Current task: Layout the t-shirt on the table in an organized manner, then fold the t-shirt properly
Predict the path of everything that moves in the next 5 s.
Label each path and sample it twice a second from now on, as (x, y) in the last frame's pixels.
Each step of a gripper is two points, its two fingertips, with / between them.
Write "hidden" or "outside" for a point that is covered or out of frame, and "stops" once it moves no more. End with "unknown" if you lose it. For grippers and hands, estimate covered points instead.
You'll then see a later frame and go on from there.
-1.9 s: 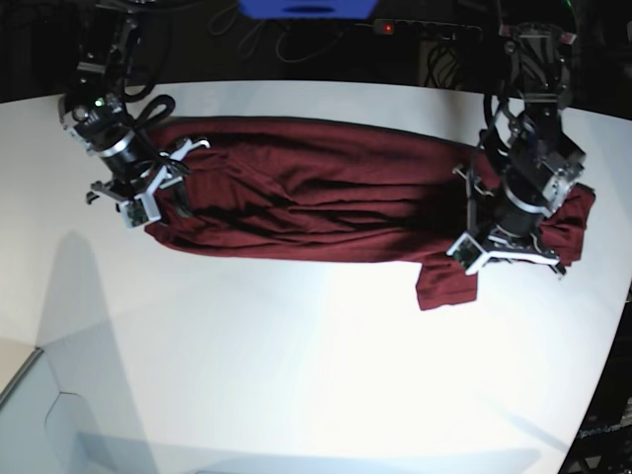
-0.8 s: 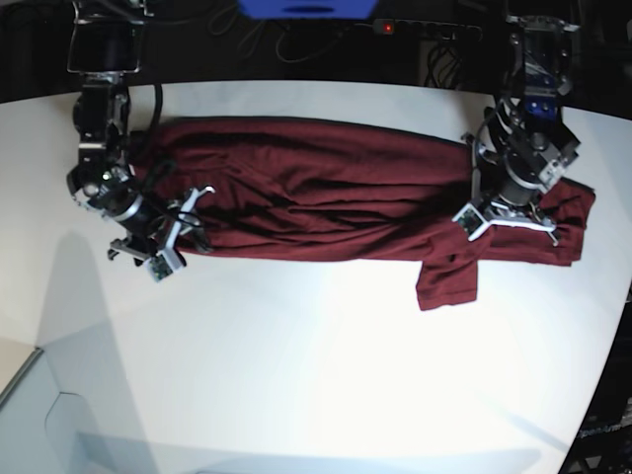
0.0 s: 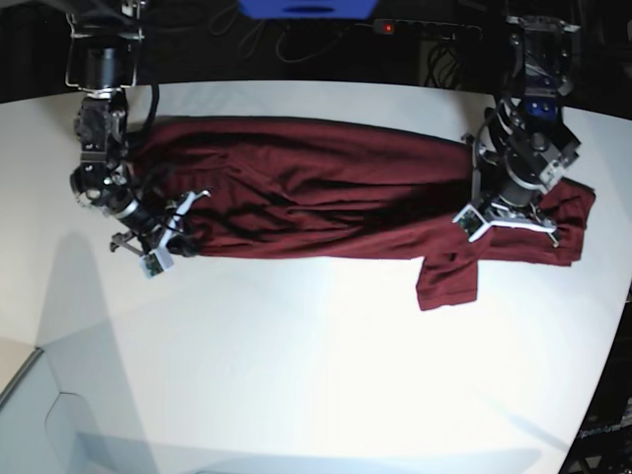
robot's left gripper: (491, 216)/(490, 215) (491, 227)/(491, 226) (501, 239)/(500, 238) (497, 214)/(496, 213) (502, 209)/(489, 193) (522, 261)/(498, 239) (458, 307)/(433, 290) (431, 300)/(404, 292) (446, 303)/(420, 298) (431, 300)/(420, 298) (481, 327)/(479, 327)
robot's right gripper: (198, 255)/(197, 256) (169, 257)/(168, 258) (173, 218)/(172, 219) (177, 216)/(176, 217) (212, 271)/(211, 271) (217, 244)/(216, 244) stops

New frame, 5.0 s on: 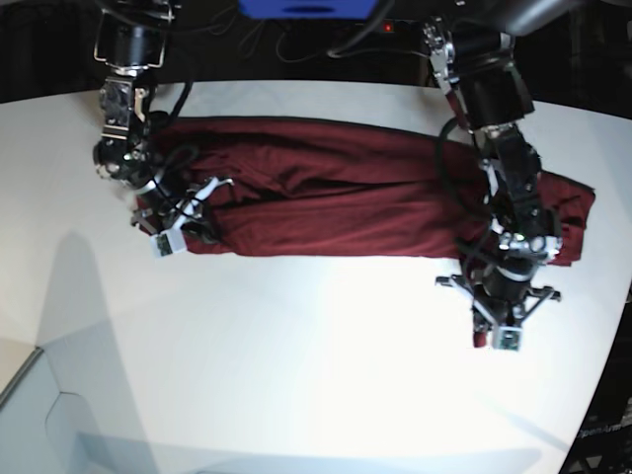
dark red t-shirt: (360, 198) (356, 195) (353, 194) (351, 194) (350, 194) (349, 194) (348, 194) (347, 194) (347, 194) (351, 201) (340, 205)
robot's left gripper: (481, 327)/(479, 327) (584, 268)/(582, 269) (588, 244)/(586, 244) (583, 235)/(573, 240) (613, 248)/(589, 257) (596, 227)/(571, 232) (573, 234)/(549, 239) (580, 233)/(542, 240) (562, 237)/(557, 238) (594, 291)/(587, 292) (528, 296)/(521, 293)
robot's right gripper: (217, 240)/(216, 240) (211, 240)/(210, 240) (208, 239)/(207, 239) (203, 235)/(202, 235) stops

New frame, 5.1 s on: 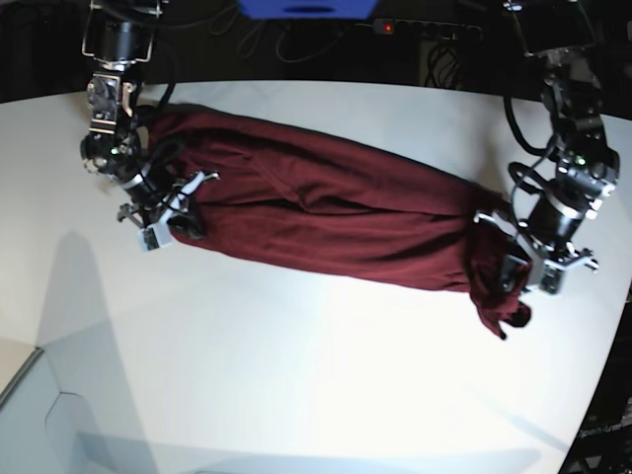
dark red t-shirt: (334, 204) (314, 199) (309, 197) (306, 197) (306, 197) (305, 197) (304, 197) (303, 198) (304, 198) (310, 198) (312, 199)
robot's left gripper: (506, 295)/(498, 292) (372, 251)/(366, 245) (350, 230)/(345, 223) (342, 216)/(337, 209) (368, 281)/(341, 256) (476, 273)/(447, 262) (479, 260)/(453, 252) (485, 243)/(459, 235) (484, 238)/(459, 229) (509, 221)/(483, 213) (526, 238)/(499, 231)
robot's right gripper: (204, 233)/(203, 234) (203, 234)/(202, 234) (203, 234)/(202, 234) (203, 234)/(202, 235) (202, 255)/(183, 264) (123, 215)/(93, 217) (147, 177)/(116, 181) (152, 161)/(120, 165) (180, 170)/(150, 174) (184, 181)/(154, 185) (188, 190)/(177, 191)

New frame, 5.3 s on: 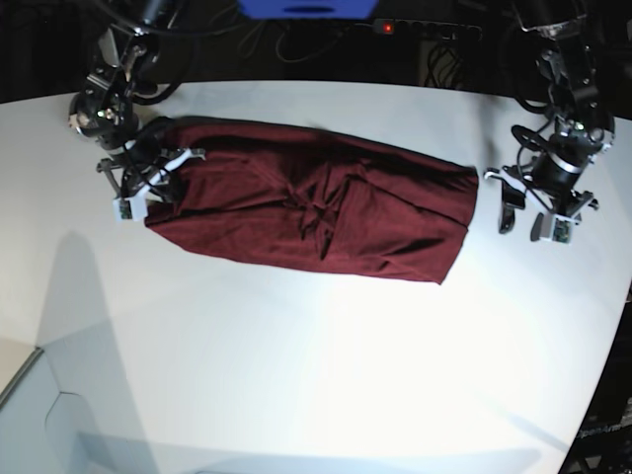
dark red t-shirt: (313, 199) (315, 199) (314, 198) (314, 198) (313, 198) (313, 198) (313, 198) (313, 202) (314, 206) (318, 207) (328, 210)
robot's left gripper: (528, 239)/(500, 231) (537, 237)/(510, 230) (537, 236)/(509, 230) (535, 237)/(508, 230) (534, 237)/(507, 231) (527, 234)/(500, 228) (528, 235)/(501, 228) (529, 235)/(502, 228) (529, 236)/(502, 229) (531, 236)/(504, 229) (532, 249)/(505, 243)
robot's right gripper: (181, 191)/(179, 191) (191, 220)/(188, 221) (208, 206)/(206, 206) (178, 190)/(157, 196) (176, 166)/(142, 176) (187, 152)/(154, 162) (186, 158)/(155, 167) (188, 172)/(158, 180) (180, 182)/(178, 183) (167, 210)/(164, 211) (204, 234)/(201, 236)

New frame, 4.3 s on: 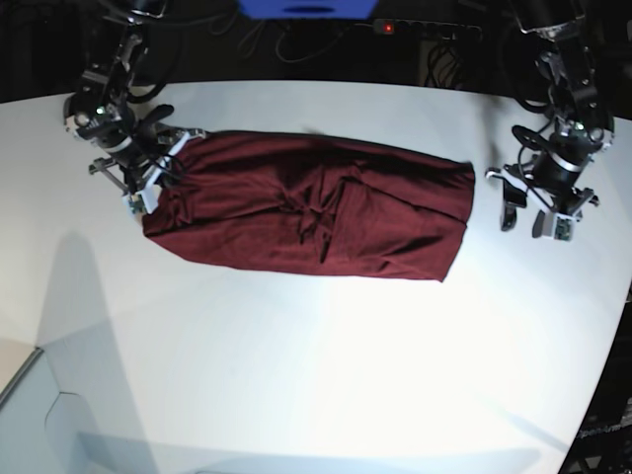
dark red t-shirt: (314, 206) (324, 209) (336, 212) (355, 214) (373, 217) (381, 213) (381, 211) (381, 208) stops
robot's left gripper: (530, 235)/(502, 229) (532, 242)/(506, 236) (518, 253)/(492, 248) (487, 242)/(487, 242) (481, 241)/(481, 241) (481, 237)/(481, 237) (522, 206)/(522, 206) (529, 195)/(529, 195) (528, 191)/(528, 191) (564, 248)/(537, 245) (420, 256)/(391, 244)
robot's right gripper: (174, 183)/(172, 184) (186, 232)/(183, 233) (221, 237)/(218, 238) (235, 252)/(231, 254) (399, 225)/(397, 229) (451, 174)/(450, 178) (453, 193)/(452, 197) (453, 195)/(452, 199) (475, 200)/(468, 226) (462, 221)/(449, 249) (248, 297)/(225, 311)

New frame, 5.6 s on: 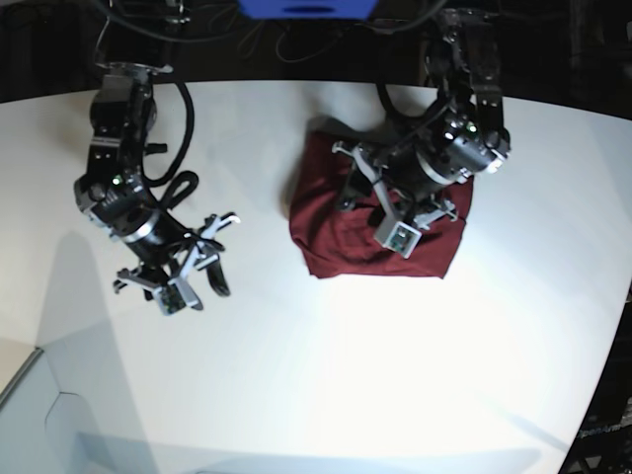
dark red t-shirt: (377, 207) (387, 212) (398, 217) (408, 222) (405, 221) (402, 218) (401, 217) (401, 215) (404, 214) (414, 221) (421, 226)
robot's left gripper: (367, 221)/(339, 205) (338, 218)/(335, 216) (388, 267)/(387, 267) (450, 283)/(449, 283) (469, 279)/(444, 272) (501, 278)/(455, 271) (479, 252)/(453, 245) (463, 250)/(437, 243) (480, 278)/(480, 278) (507, 295)/(507, 295) (492, 290)/(491, 290)
robot's right gripper: (228, 295)/(205, 307) (233, 292)/(211, 305) (236, 283)/(214, 295) (238, 275)/(216, 287) (238, 269)/(216, 281) (239, 267)/(217, 279) (242, 264)/(221, 276) (243, 263)/(221, 275) (243, 263)/(221, 275) (243, 263)/(221, 275) (243, 257)/(221, 269)

